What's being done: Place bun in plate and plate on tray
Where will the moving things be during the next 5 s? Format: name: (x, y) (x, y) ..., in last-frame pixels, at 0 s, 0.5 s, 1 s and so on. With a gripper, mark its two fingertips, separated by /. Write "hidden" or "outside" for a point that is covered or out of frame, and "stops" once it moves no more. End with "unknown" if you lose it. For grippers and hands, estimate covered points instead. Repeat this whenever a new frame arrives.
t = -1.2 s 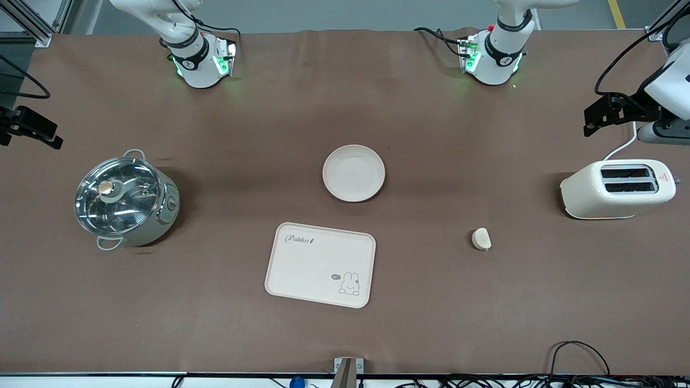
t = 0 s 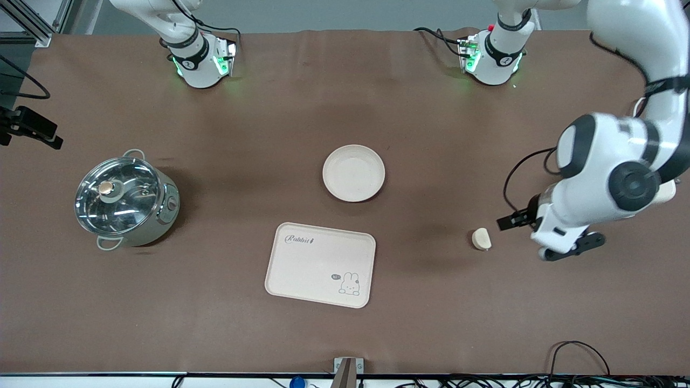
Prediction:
small white bun: (481, 238) (481, 238) (481, 238) hidden hidden hidden hidden hidden (353, 170) stops
robot's left gripper: (502, 225)/(535, 214) (478, 245)/(506, 235) (472, 243)/(494, 236) (473, 240)/(480, 238) (415, 220)/(421, 217) (349, 172)/(356, 169) (345, 171)/(354, 167) (334, 182)/(359, 172) (379, 209)/(409, 194) (470, 221)/(504, 205) (566, 193)/(610, 185)
robot's right gripper: (11, 141)/(59, 145) (11, 141)/(58, 145) (11, 141)/(59, 145) (11, 141)/(58, 145) (10, 141)/(58, 145) (9, 141)/(56, 145) (9, 141)/(56, 145) (19, 143)/(66, 147) (129, 169)/(165, 165) (224, 197)/(252, 194) (280, 188)/(305, 187)

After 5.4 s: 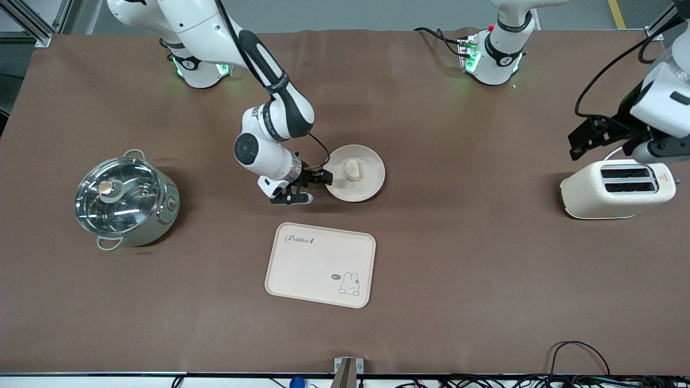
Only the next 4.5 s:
small white bun: (353, 170) (352, 171) (350, 187) (343, 209) (331, 238) (322, 261) stops
round cream plate: (354, 172) (353, 173) (349, 190) (342, 212) (330, 243) (320, 266) stops
robot's left gripper: (574, 156)/(622, 152) (567, 123)/(613, 123) (567, 123)/(613, 123) (571, 126)/(616, 124) stops
robot's right gripper: (306, 184)/(329, 183) (320, 180)/(333, 179) (328, 179)/(329, 179) (307, 214)/(308, 214) (298, 242)/(299, 242) (284, 261)/(289, 262) (226, 275)/(252, 277) (135, 253)/(166, 252) (48, 190)/(88, 189) (18, 143)/(64, 140)

